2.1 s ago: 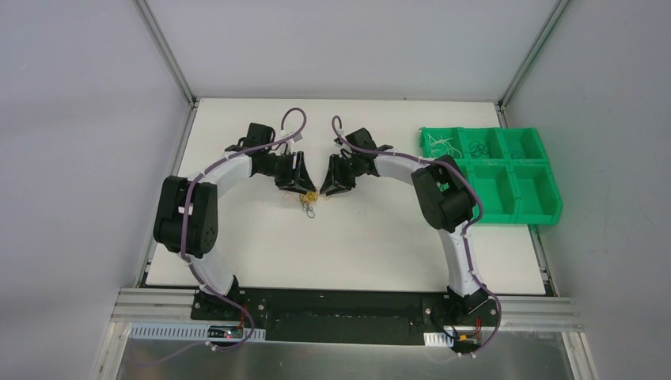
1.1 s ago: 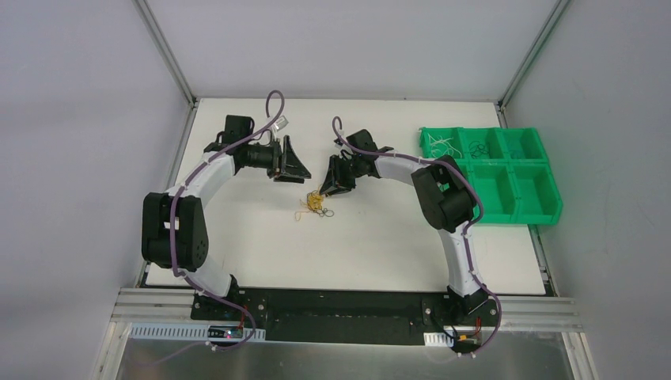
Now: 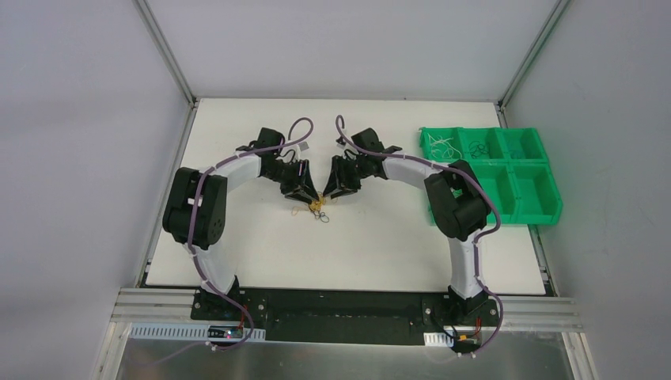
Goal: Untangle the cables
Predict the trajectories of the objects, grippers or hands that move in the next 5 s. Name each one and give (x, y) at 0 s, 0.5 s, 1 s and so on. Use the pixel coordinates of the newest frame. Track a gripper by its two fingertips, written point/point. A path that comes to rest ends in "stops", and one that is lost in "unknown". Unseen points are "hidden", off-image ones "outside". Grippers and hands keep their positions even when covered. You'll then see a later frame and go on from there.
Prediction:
yellow cable: (316, 205) (316, 205) (324, 183) (333, 162) (341, 140) (339, 134) (337, 137) (335, 115) (313, 105) (306, 103) (314, 112)
yellow cable: (315, 206) (315, 206) (324, 184) (334, 162) (342, 141) (340, 135) (339, 142) (344, 135) (354, 187) (354, 192) (348, 193)
black cable: (320, 214) (320, 214) hidden hidden hidden (339, 137) (342, 145) (347, 142) (367, 199) (368, 204) (361, 207)
robot's left gripper: (313, 200)/(319, 198) (317, 198)/(321, 197) (325, 188)/(325, 188) (336, 156)/(336, 156) (338, 144)/(338, 143) (335, 142)/(335, 141) (332, 121)/(333, 120) (315, 50)/(315, 50) outside outside outside
robot's right gripper: (324, 195)/(330, 196) (322, 197)/(329, 198) (338, 180)/(350, 184) (342, 158)/(358, 158) (328, 155)/(345, 153) (328, 148)/(342, 145) (339, 156)/(340, 155) (341, 150)/(341, 150) (362, 206)/(363, 206) (363, 208)/(363, 208) (361, 213)/(363, 213)

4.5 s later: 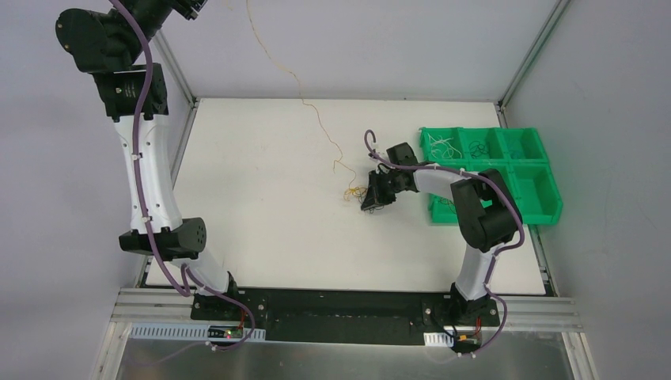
yellow cable: (306, 103) (315, 113) (324, 123) (335, 138) (347, 156) (367, 175) (362, 168) (411, 178) (461, 172) (511, 167) (529, 161)
yellow cable: (354, 192) (347, 193) (340, 194) stops
black cable: (368, 204) (360, 207) (353, 211) stops
robot's left gripper: outside outside (279, 32)/(280, 32) (348, 86)/(348, 86) (361, 101)/(361, 101) (367, 112)/(366, 112) (371, 115)/(371, 116) (351, 83)/(353, 92) (350, 91)/(355, 100) (349, 96)/(356, 103) (350, 99)/(356, 104)
robot's right gripper: (363, 208)/(363, 208) (359, 213)/(364, 213) (351, 166)/(366, 159) (350, 133)/(364, 111) (348, 135)/(360, 115) (362, 150)/(379, 120) (363, 125)/(363, 125) (446, 111)/(446, 111) (555, 93)/(555, 93) (572, 111)/(572, 111) (609, 112)/(609, 112)

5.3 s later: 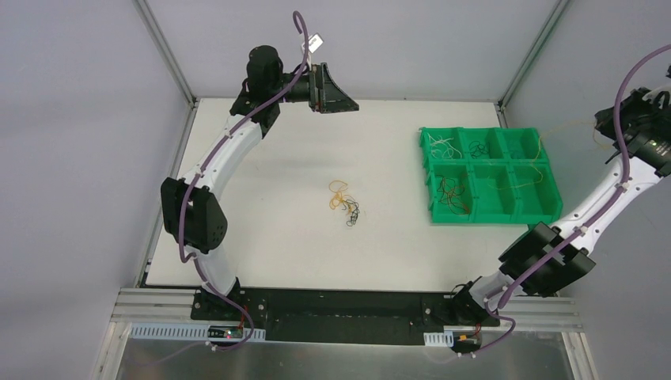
yellow cable: (539, 154) (499, 173) (493, 184) (503, 184) (502, 188) stops
robot's left gripper: (352, 102)/(359, 105) (351, 102)/(358, 105) (347, 108)/(354, 108) (346, 106)/(353, 106) (345, 111)/(352, 109) (340, 110)/(347, 108) (336, 110)/(344, 107) (325, 130)/(336, 126) (316, 151)/(330, 149) (329, 181)/(337, 178) (336, 197)/(346, 193)
robot's right gripper: (601, 114)/(601, 114) (522, 147)/(522, 147) (516, 164)/(516, 164) (533, 153)/(533, 153) (501, 164)/(501, 164) (482, 170)/(482, 170) (486, 175)/(488, 176) (488, 157)/(508, 164) (489, 155)/(501, 158) (391, 173)/(402, 173) (353, 203)/(366, 201)

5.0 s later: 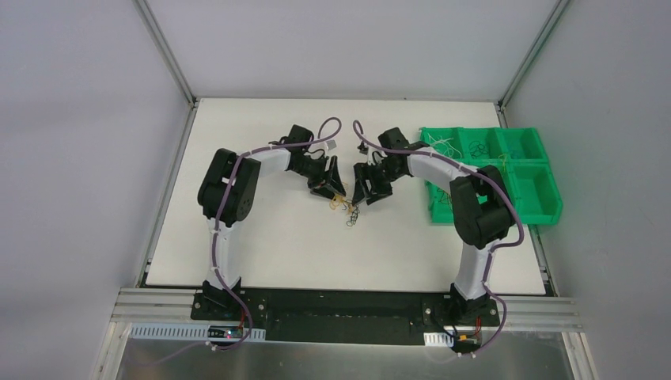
yellow cable: (339, 200) (313, 191) (287, 182) (288, 182) (307, 182) (318, 173) (337, 162) (372, 168) (393, 161) (492, 178) (503, 194)
black cable: (351, 213) (371, 211) (390, 208) (411, 167) (508, 179) (532, 190) (529, 193) (529, 193) (529, 193) (529, 193) hidden
robot's left gripper: (337, 197)/(346, 194) (337, 199)/(338, 198) (292, 182)/(293, 181) (275, 184)/(276, 184) (307, 182)/(307, 182) (309, 170)/(309, 170) (333, 159)/(333, 159) (372, 165)/(372, 166) (372, 161)/(374, 162) (348, 163)/(360, 168) (337, 165)/(350, 168)
robot's right gripper: (353, 204)/(367, 202) (357, 217)/(361, 216) (390, 213)/(390, 213) (413, 187)/(413, 187) (515, 165)/(515, 165) (542, 191)/(552, 194) (481, 143)/(504, 149) (372, 165)/(386, 162) (386, 175)/(386, 175) (494, 189)/(494, 189) (508, 204)/(508, 204)

